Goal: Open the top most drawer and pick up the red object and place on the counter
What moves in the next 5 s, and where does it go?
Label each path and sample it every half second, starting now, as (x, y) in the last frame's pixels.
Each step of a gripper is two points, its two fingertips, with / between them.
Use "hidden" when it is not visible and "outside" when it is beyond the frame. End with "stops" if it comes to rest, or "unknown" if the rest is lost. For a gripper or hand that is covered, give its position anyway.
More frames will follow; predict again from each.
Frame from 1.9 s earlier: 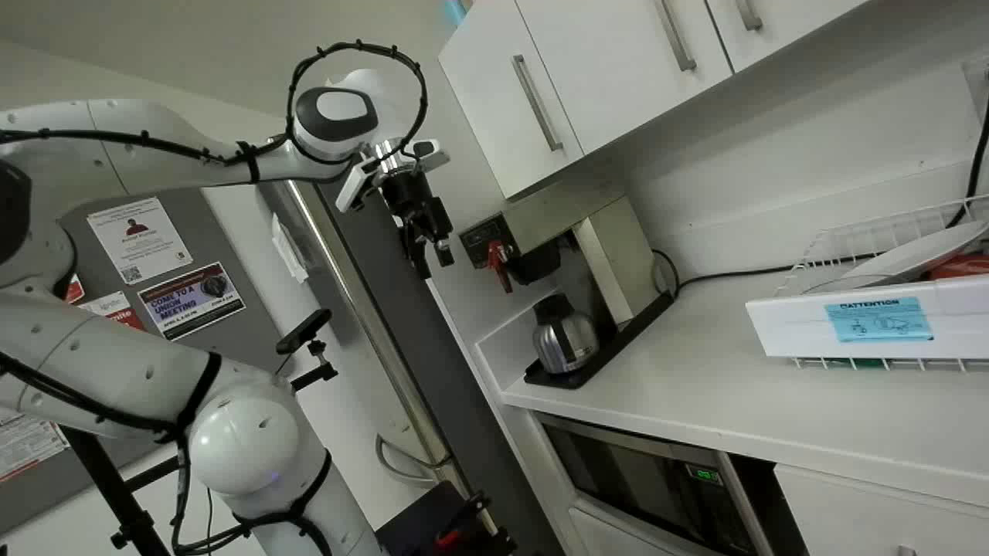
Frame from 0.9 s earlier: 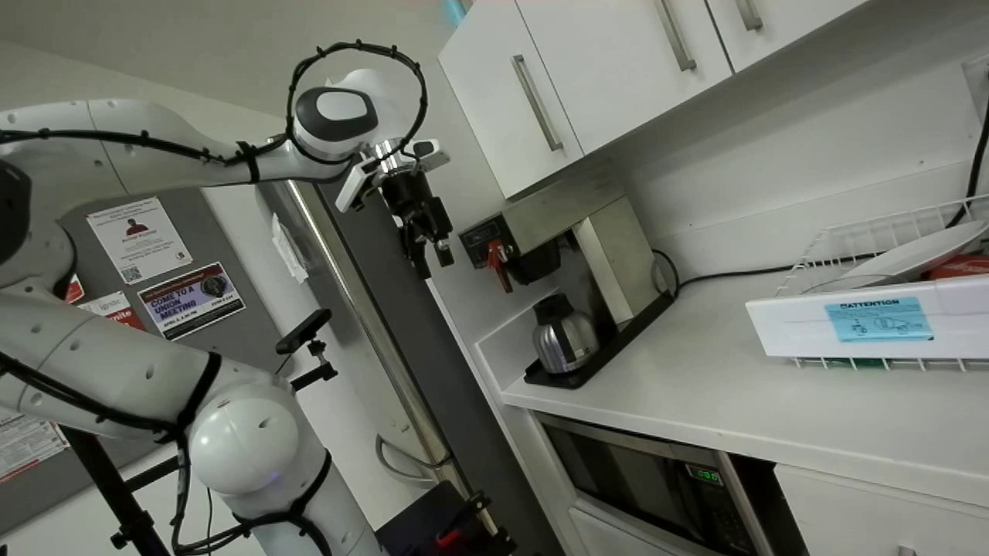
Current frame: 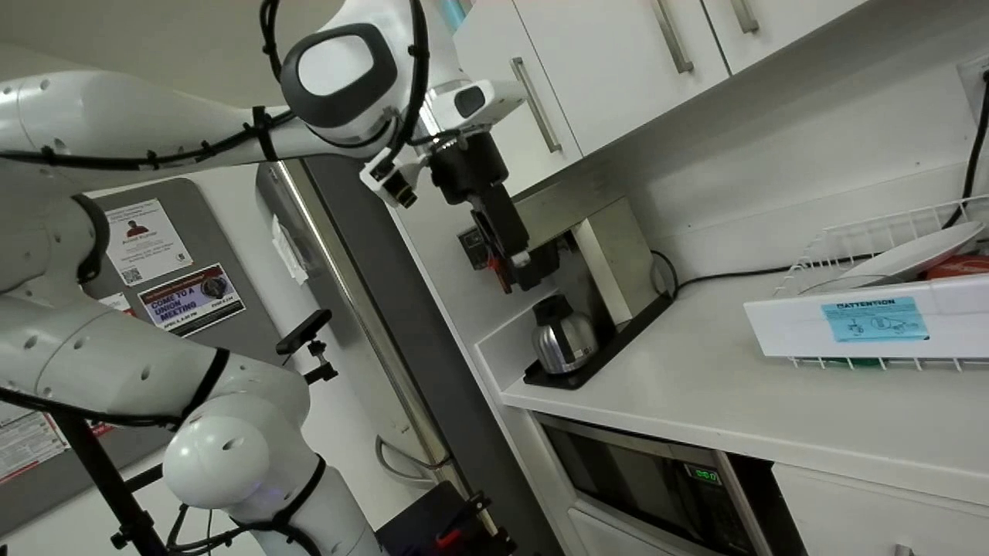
gripper: (536, 283)/(519, 280) (560, 318)/(543, 304) (595, 339)/(576, 311) (706, 496)/(682, 402) outside/(723, 469) outside/(735, 477) outside/(813, 505) outside outside outside outside

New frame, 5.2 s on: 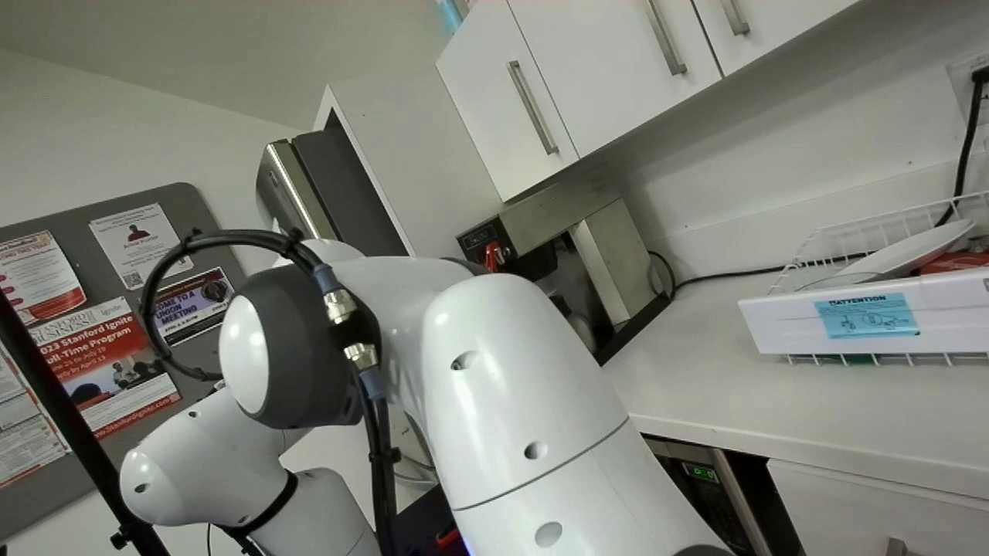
gripper: outside outside outside outside outside/(948, 540) outside outside outside outside outside outside

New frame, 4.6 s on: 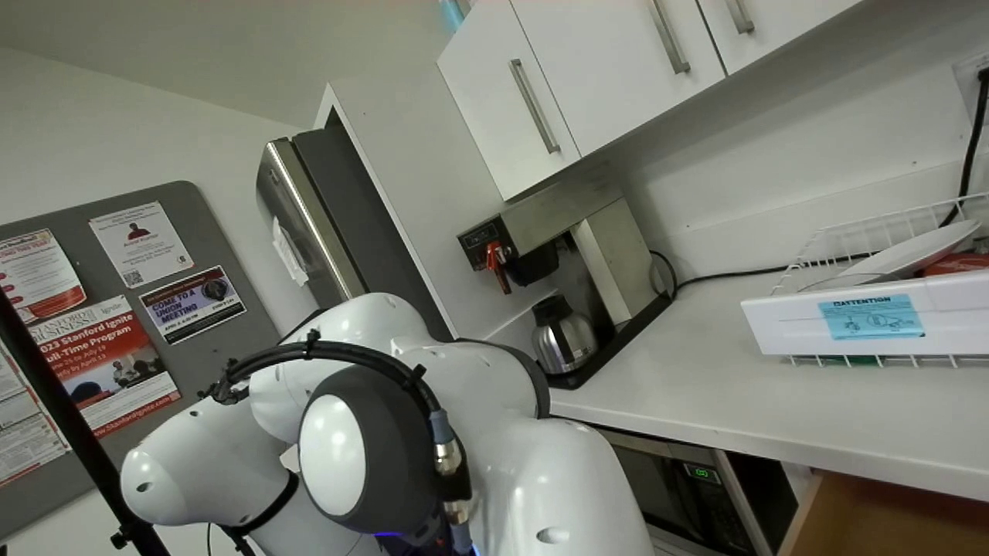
gripper: outside outside outside outside outside outside outside outside/(825, 531) outside/(854, 535) outside outside

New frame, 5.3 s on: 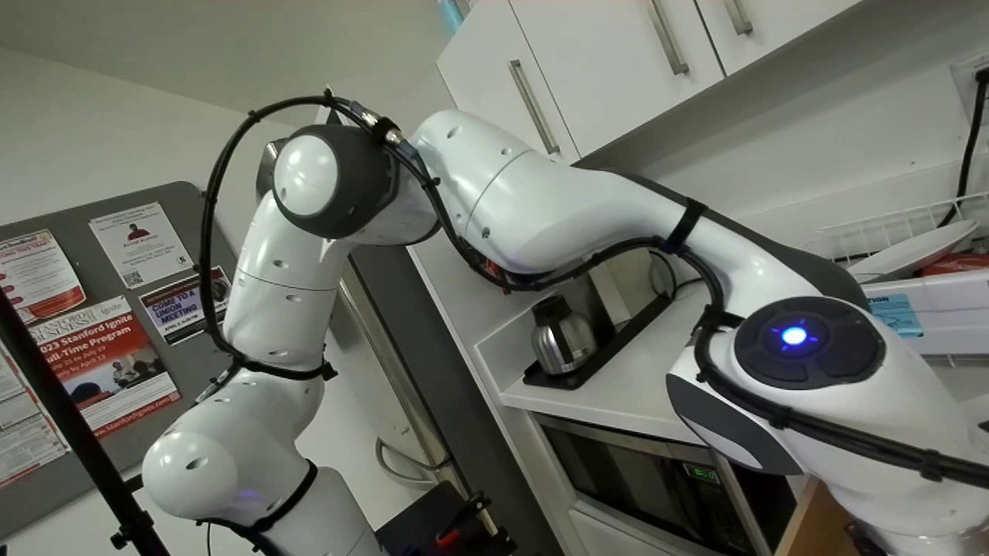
red plastic object with round base: hidden hidden hidden hidden hidden hidden hidden hidden hidden (861, 385) (818, 392)
gripper: outside outside outside outside outside outside outside outside outside/(962, 478) (874, 376)/(835, 384) (835, 389)/(801, 395)

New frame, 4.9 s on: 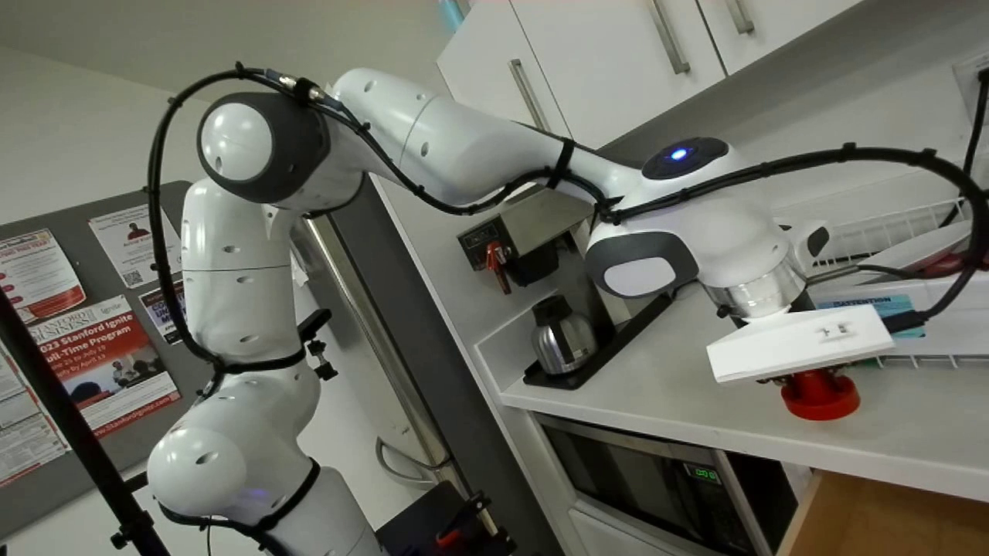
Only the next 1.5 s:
red plastic object with round base: (819, 389) (811, 412) (824, 406) (829, 403)
gripper: (836, 385)/(802, 392) (825, 409)/(792, 413) (840, 402)/(808, 407) (869, 380)/(798, 394)

